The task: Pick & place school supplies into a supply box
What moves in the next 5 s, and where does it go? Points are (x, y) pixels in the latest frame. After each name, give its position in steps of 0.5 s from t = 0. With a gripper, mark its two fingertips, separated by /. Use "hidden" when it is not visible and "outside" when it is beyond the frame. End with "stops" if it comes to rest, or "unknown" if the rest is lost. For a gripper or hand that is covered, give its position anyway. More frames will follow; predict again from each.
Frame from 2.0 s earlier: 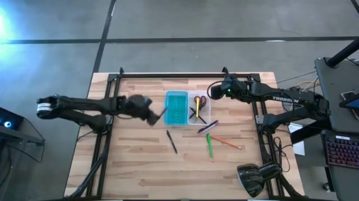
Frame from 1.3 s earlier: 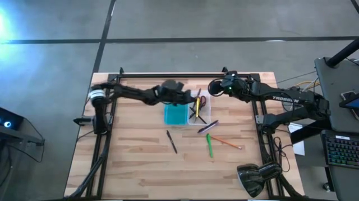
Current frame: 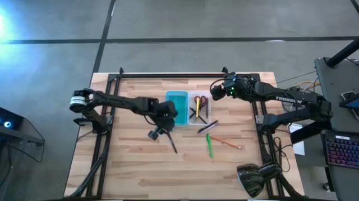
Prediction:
black pen: (172, 142) (172, 142) (174, 141) (174, 135) (186, 117) (197, 99) (201, 104) (204, 109) stops
robot's left gripper: (172, 131)/(170, 135) (174, 139)/(171, 141) (173, 137)/(172, 138) (172, 134)/(172, 134) (192, 95)/(192, 95) (196, 102)/(197, 101) (198, 104)/(200, 105) (174, 105)/(175, 107) (161, 105)/(163, 106) (156, 108)/(157, 110) (156, 108)/(157, 110)
robot's right gripper: (215, 87)/(221, 85) (215, 89)/(222, 86) (216, 90)/(222, 87) (216, 89)/(223, 87) (217, 85)/(224, 85) (218, 84)/(225, 84) (216, 89)/(223, 87) (219, 119)/(222, 113) (222, 138)/(224, 131) (217, 142)/(220, 135) (215, 140)/(216, 138)

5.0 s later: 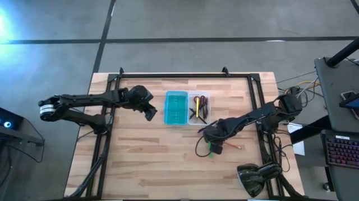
orange pencil: (225, 142) (210, 143) (193, 142) (189, 141) (189, 141) stops
robot's left gripper: (156, 108)/(157, 110) (157, 107)/(159, 109) (157, 107)/(159, 109) (157, 109)/(159, 111) (163, 123)/(163, 124) (170, 135)/(170, 135) (176, 140)/(176, 140) stops
robot's right gripper: (215, 140)/(216, 138) (200, 140)/(200, 139) (182, 143)/(182, 143) (180, 144)/(179, 141) (191, 139)/(193, 136) (209, 140)/(209, 140) (209, 136)/(209, 136) stops

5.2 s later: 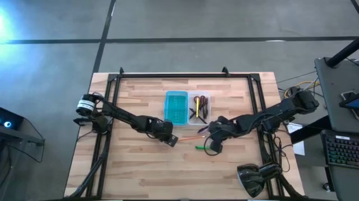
orange pencil: (189, 138) (189, 140) (189, 141) (189, 141) (190, 141) (191, 122) (201, 111) stops
robot's left gripper: (174, 141)/(174, 141) (173, 141)/(173, 141) (173, 141)/(173, 141) (173, 141)/(173, 141) (174, 141)/(174, 141) (173, 124)/(173, 124) (168, 112)/(168, 112) (168, 114)/(168, 114) stops
robot's right gripper: (210, 137)/(210, 136) (206, 143)/(207, 135) (203, 146)/(204, 139) (201, 145)/(201, 140) (202, 142)/(203, 142) (204, 130)/(204, 130) (208, 120)/(208, 120) (204, 119)/(205, 118) (202, 126)/(206, 121) (212, 153)/(211, 145) (207, 154)/(206, 147)

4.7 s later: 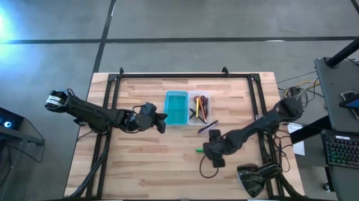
green pen: (208, 150) (208, 149) (209, 139) (208, 111) (206, 112) stops
robot's right gripper: (210, 154)/(209, 146) (207, 154)/(207, 148) (206, 143)/(206, 142) (205, 109)/(206, 109) (206, 119)/(209, 115) (209, 130)/(210, 126) (206, 128)/(206, 126) (207, 119)/(207, 118) (219, 131)/(219, 127) (215, 131)/(215, 124) (214, 133)/(214, 128)

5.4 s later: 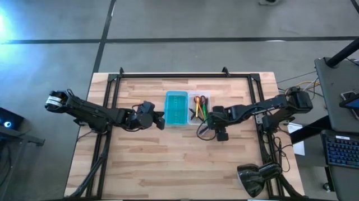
purple and white pen: (208, 127) (209, 127) (210, 126) (214, 126) (205, 105) (201, 107) stops
dark gray pen: (208, 128) (208, 128) (208, 127) (208, 126) (208, 126) (208, 126) (208, 126) (208, 126) (208, 128) (207, 128) (200, 114)
robot's right gripper: (214, 129)/(214, 124) (214, 131)/(213, 126) (216, 131)/(216, 130) (222, 141)/(222, 141) (205, 111)/(205, 111) (198, 114)/(201, 113) (216, 131)/(216, 126) (214, 132)/(215, 126) (216, 133)/(216, 133) (205, 122)/(205, 122) (199, 118)/(202, 117)

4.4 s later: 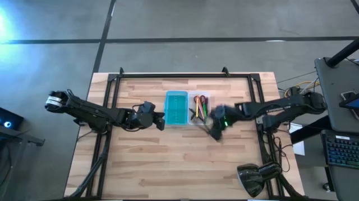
black pen: (204, 109) (204, 109) (204, 109) (204, 109) (204, 109) (208, 108) (212, 108) (210, 107) (205, 108) (202, 110) (202, 110)
orange pencil: (201, 109) (201, 109) (201, 109) (201, 109) (201, 109) (205, 109) (208, 108) (206, 108) (202, 108) (199, 110) (199, 110)
green pen: (205, 111) (205, 111) (205, 111) (205, 111) (205, 111) (208, 110) (212, 110) (210, 109) (206, 110) (203, 112) (202, 113)
purple and white pen: (200, 109) (200, 109) (200, 109) (200, 109) (200, 109) (204, 108) (208, 108) (206, 107) (202, 108) (199, 110) (199, 110)
dark gray pen: (209, 131) (201, 117) (198, 110) (198, 111) (198, 111) (202, 110) (206, 109) (203, 108) (200, 109) (197, 111) (196, 111)
clear supply box with teal lid: (187, 108) (187, 108) (187, 108) (187, 108) (187, 108) (191, 107) (197, 106) (199, 105) (197, 105) (194, 107) (194, 107)
robot's left gripper: (165, 114)/(165, 114) (164, 114)/(164, 114) (151, 114)/(151, 114) (154, 113)/(154, 113) (162, 113)/(162, 113) (169, 111)/(169, 111) (177, 104)/(177, 104) (186, 96)/(186, 96) (190, 99)/(190, 99) (192, 100)/(192, 100) (198, 100)/(198, 100)
robot's right gripper: (208, 133)/(208, 133) (200, 117)/(202, 117) (216, 113)/(219, 111) (215, 111)/(215, 111) (213, 110)/(213, 110) (217, 112)/(217, 112) (219, 114)/(219, 114) (215, 113)/(215, 113) (212, 113)/(212, 113) (208, 115)/(208, 115) (209, 115)/(209, 115)

